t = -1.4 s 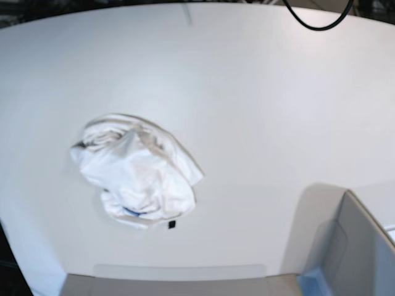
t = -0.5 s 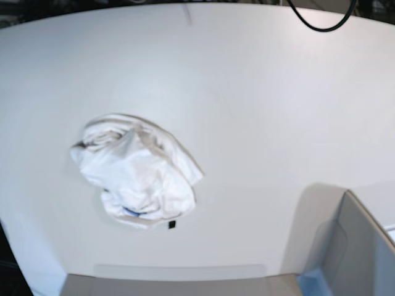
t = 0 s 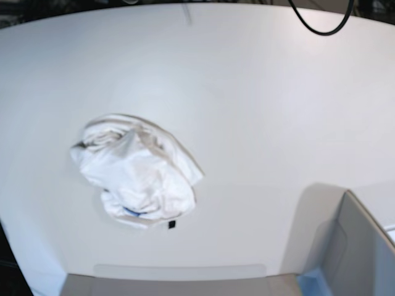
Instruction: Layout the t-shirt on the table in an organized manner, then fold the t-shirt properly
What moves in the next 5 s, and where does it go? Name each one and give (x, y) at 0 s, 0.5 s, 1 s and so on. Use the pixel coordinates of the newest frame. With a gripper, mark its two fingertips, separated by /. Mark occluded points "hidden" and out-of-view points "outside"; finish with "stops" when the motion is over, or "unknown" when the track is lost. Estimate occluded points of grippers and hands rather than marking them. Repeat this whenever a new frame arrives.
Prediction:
robot's left gripper: outside outside (310, 5)/(309, 5) (251, 53)/(251, 53) (242, 98)/(242, 98) (233, 111)/(232, 111) (230, 111)/(226, 107) (227, 114)/(215, 106) (198, 125)/(184, 119) (167, 143)/(149, 137) (152, 145)/(136, 142)
robot's right gripper: outside outside (108, 10)/(108, 10) (109, 33)/(109, 33) (94, 72)/(93, 72) (96, 75)/(96, 75) (100, 82)/(93, 83) (120, 129)/(107, 135) (88, 155)/(74, 158) (51, 120)/(38, 121) (41, 105)/(28, 105)

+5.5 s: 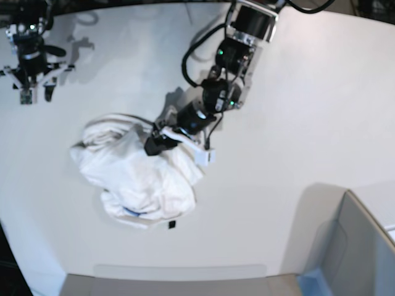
white printed t-shirt: (138, 170) (138, 170) (138, 171) (152, 173) (196, 161) (223, 152) (223, 151) (231, 154) (221, 160) (219, 158) (224, 153)
robot's left gripper: (150, 150)/(138, 152) (134, 154)/(122, 156) (123, 175)/(122, 175) (229, 202)/(228, 202) (321, 155)/(321, 155) (339, 123)/(339, 123) (327, 118)/(327, 118) (327, 117)/(327, 117) (327, 116)/(327, 117) (326, 111)/(325, 111) (318, 98)/(318, 99)
robot's right gripper: (44, 101)/(32, 100) (45, 100)/(33, 99) (46, 100)/(33, 99) (54, 102)/(42, 101) (104, 119)/(91, 121) (119, 129)/(108, 128) (125, 132)/(116, 130) (135, 157)/(134, 157) (88, 226)/(87, 226) (106, 132)/(90, 140) (127, 193)/(107, 201)

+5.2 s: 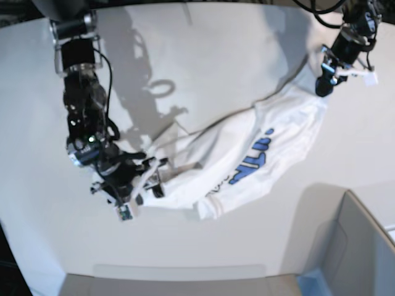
white printed t-shirt: (225, 152) (225, 152) (225, 152) (216, 137) (207, 124) (204, 121) stops
robot's left gripper: (316, 97)/(315, 97) (315, 97)/(315, 97) (315, 97)/(315, 98) (316, 104)/(316, 104) (304, 98)/(304, 98) (304, 98)/(304, 98) (294, 102)/(293, 102) stops
robot's right gripper: (154, 195)/(135, 200) (164, 190)/(148, 186) (159, 195)/(152, 192) (138, 154)/(137, 154) (133, 78)/(132, 78) (134, 78)/(125, 78) (102, 123)/(92, 125) (98, 129)/(88, 133) (96, 125)/(88, 128) (99, 123)/(98, 123) (97, 118)/(96, 118)

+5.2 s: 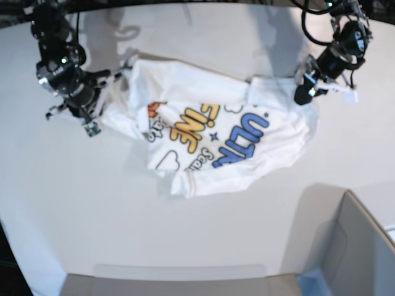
white printed t-shirt: (201, 120) (196, 120) (191, 119) (188, 118) stops
robot's left gripper: (294, 102)/(294, 103) (287, 101)/(287, 101) (278, 97)/(278, 97) (278, 97)/(277, 97) (279, 97)/(278, 97) (279, 96)/(278, 97) stops
robot's right gripper: (93, 116)/(92, 117) (80, 103)/(78, 104) (85, 100)/(75, 105) (103, 91)/(86, 101) (91, 109)/(76, 115) (94, 100)/(79, 107) (88, 87)/(74, 93) (82, 93)/(82, 93) (55, 111)/(54, 111) (48, 108)/(47, 108) (52, 116)/(37, 114)

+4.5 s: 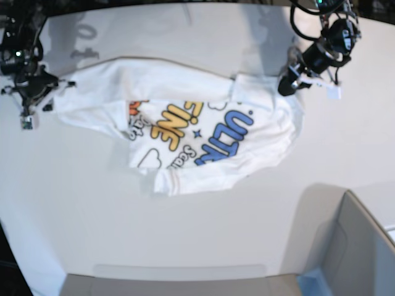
white printed t-shirt: (185, 118) (185, 118) (185, 118) (185, 118) (185, 119) (170, 134) (172, 137) (170, 156) (162, 238) (167, 210) (172, 166)
robot's left gripper: (278, 94)/(278, 94) (278, 94)/(278, 94) (278, 91)/(278, 91) (278, 91)/(277, 91) (278, 90)/(277, 90) (292, 134)/(292, 134) (290, 139)/(290, 139) (277, 211)/(277, 212) (309, 267)/(309, 268) (284, 144)/(284, 144) (278, 95)/(278, 95)
robot's right gripper: (48, 108)/(47, 108) (52, 116)/(37, 114) (55, 111)/(43, 109) (61, 104)/(60, 104) (50, 126)/(49, 126) (15, 170)/(15, 170) (14, 183)/(13, 183) (54, 241)/(54, 241) outside (32, 176)/(32, 176) (37, 126)/(36, 126)

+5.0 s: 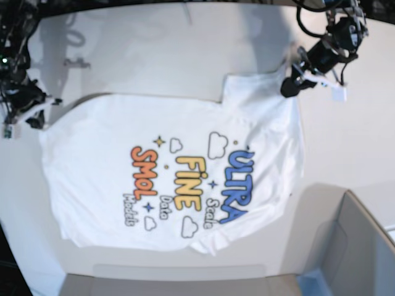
white printed t-shirt: (172, 166) (169, 155) (165, 143) (165, 141) (165, 141) (165, 141) stops
robot's left gripper: (278, 95)/(278, 95) (279, 75)/(278, 75) (270, 58)/(269, 58) (271, 55)/(268, 56) (287, 57)/(284, 59) (281, 155)/(279, 156) (254, 194)/(251, 195) (251, 197)/(247, 198) (290, 140)/(286, 141) (286, 112)/(283, 112) (285, 101)/(281, 102)
robot's right gripper: (37, 126)/(36, 126) (42, 96)/(41, 96) (27, 81)/(26, 81) (21, 93)/(11, 89) (20, 108)/(10, 105) (94, 130)/(82, 132) (108, 104)/(97, 105) (85, 107)/(73, 107) (42, 98)/(32, 94) (23, 49)/(18, 42) (32, 56)/(27, 49)

